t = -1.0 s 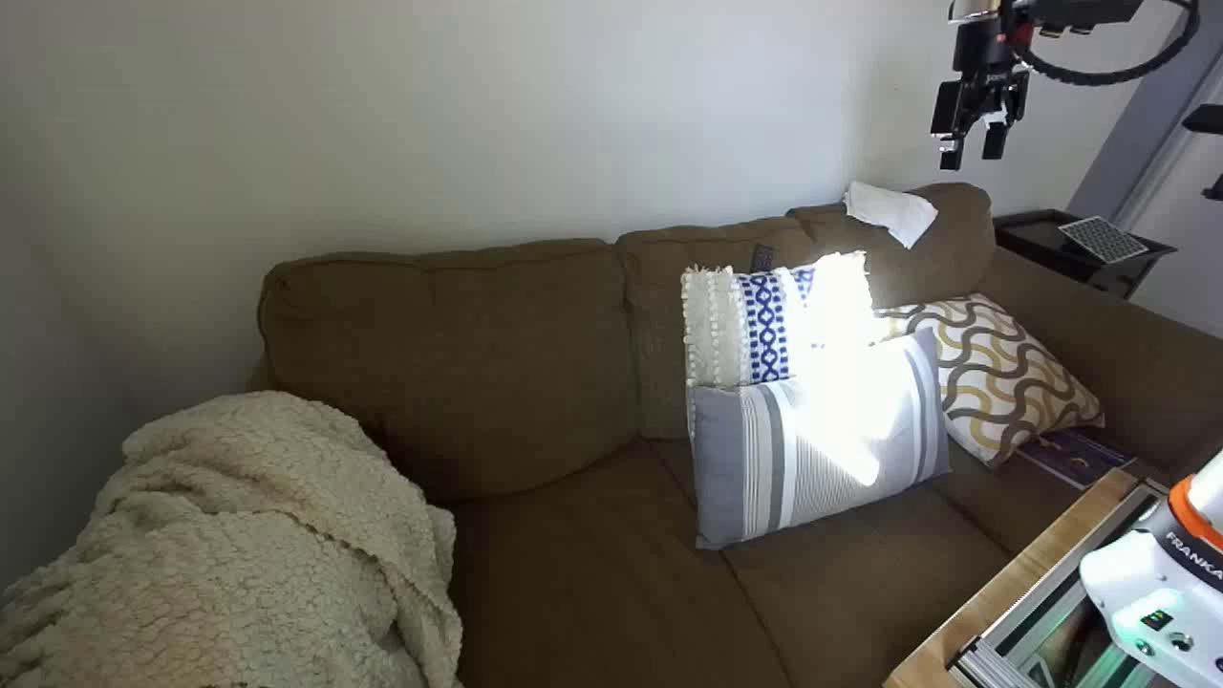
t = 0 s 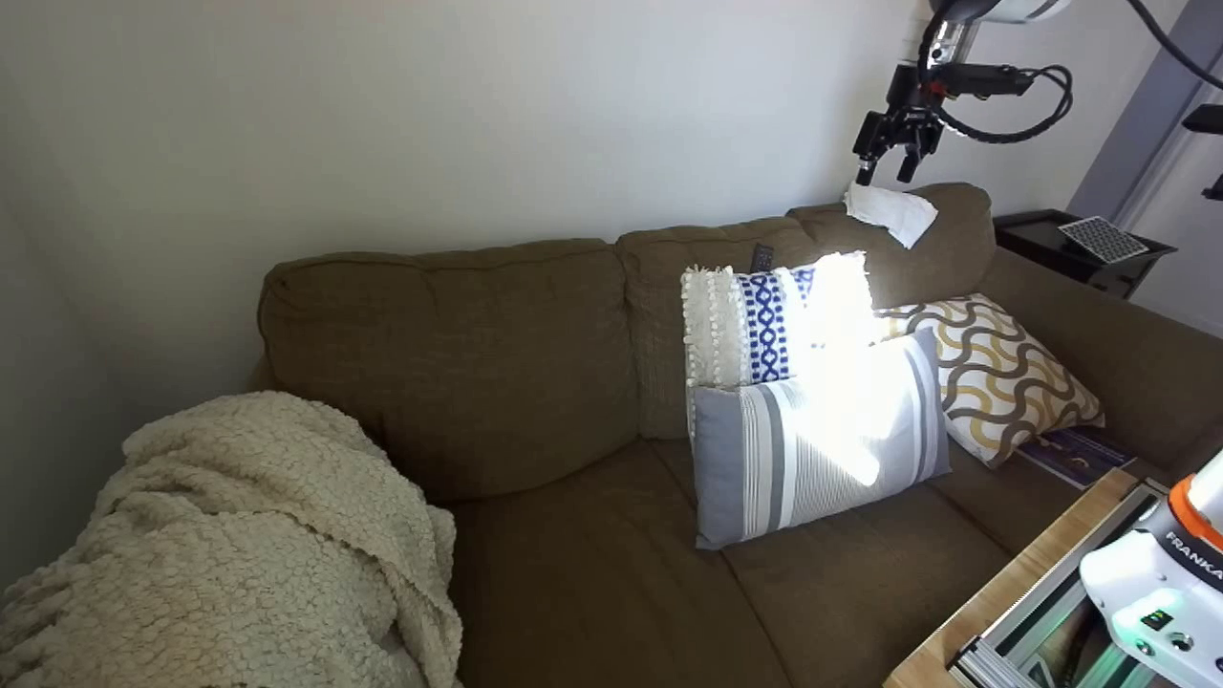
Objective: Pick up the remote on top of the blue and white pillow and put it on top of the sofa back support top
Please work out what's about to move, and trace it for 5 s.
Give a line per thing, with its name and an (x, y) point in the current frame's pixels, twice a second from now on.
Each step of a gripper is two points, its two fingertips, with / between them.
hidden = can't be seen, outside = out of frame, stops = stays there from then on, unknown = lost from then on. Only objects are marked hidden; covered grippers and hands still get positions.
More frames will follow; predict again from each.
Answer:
black remote control: (759, 273) (759, 273) (759, 273) (759, 273) (759, 273) (759, 273) (759, 273) (759, 273) (764, 255) (777, 234) (784, 228)
gripper: (903, 181)/(865, 185) (860, 201)/(825, 205) (859, 199)/(823, 202) (838, 225)/(799, 223) (807, 243)/(770, 238) (786, 257)/(752, 252) (773, 267)/(740, 265) (764, 269)/(747, 269) (768, 256)/(750, 255) (790, 224)/(772, 217) (804, 221)/(786, 211)

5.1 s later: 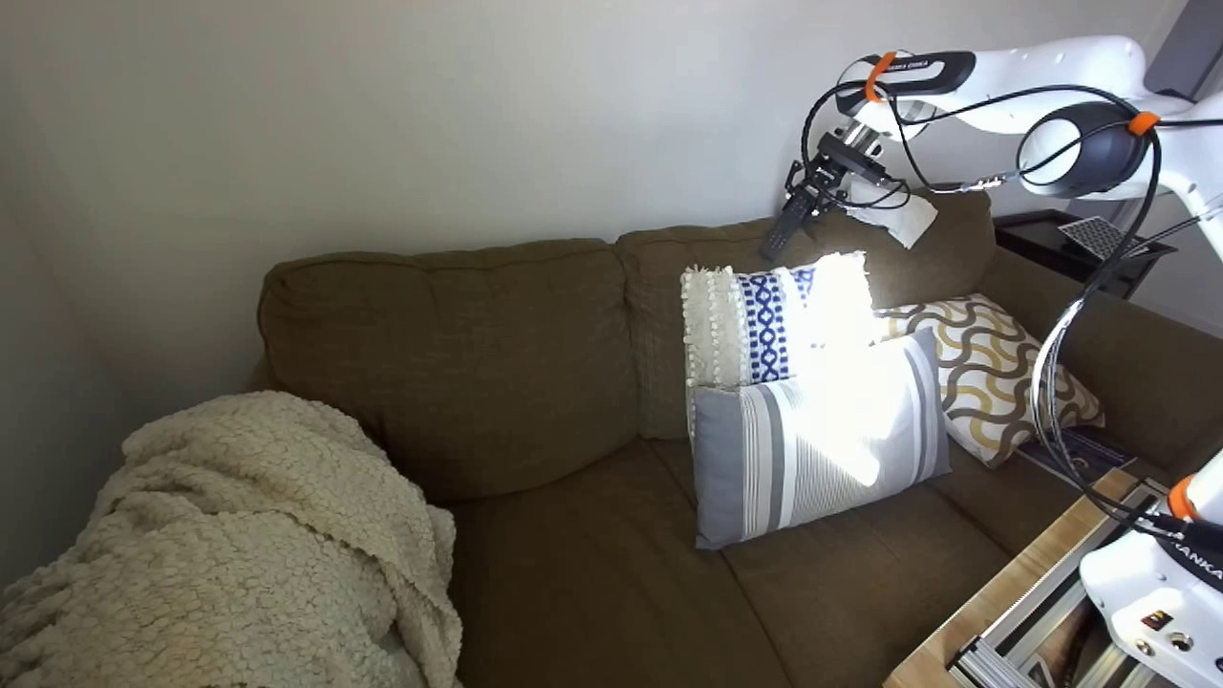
black remote control: (785, 227) (760, 231) (730, 233) (725, 232) stops
gripper: (802, 222)/(785, 211) (779, 230)/(764, 218) (744, 237)/(733, 222) (733, 240)/(725, 223) (733, 242)/(727, 225) (736, 241)/(731, 223) (746, 239)/(737, 208) (755, 223)/(739, 192) (768, 192)/(744, 165) (774, 176)/(747, 155) (779, 168)/(752, 155)

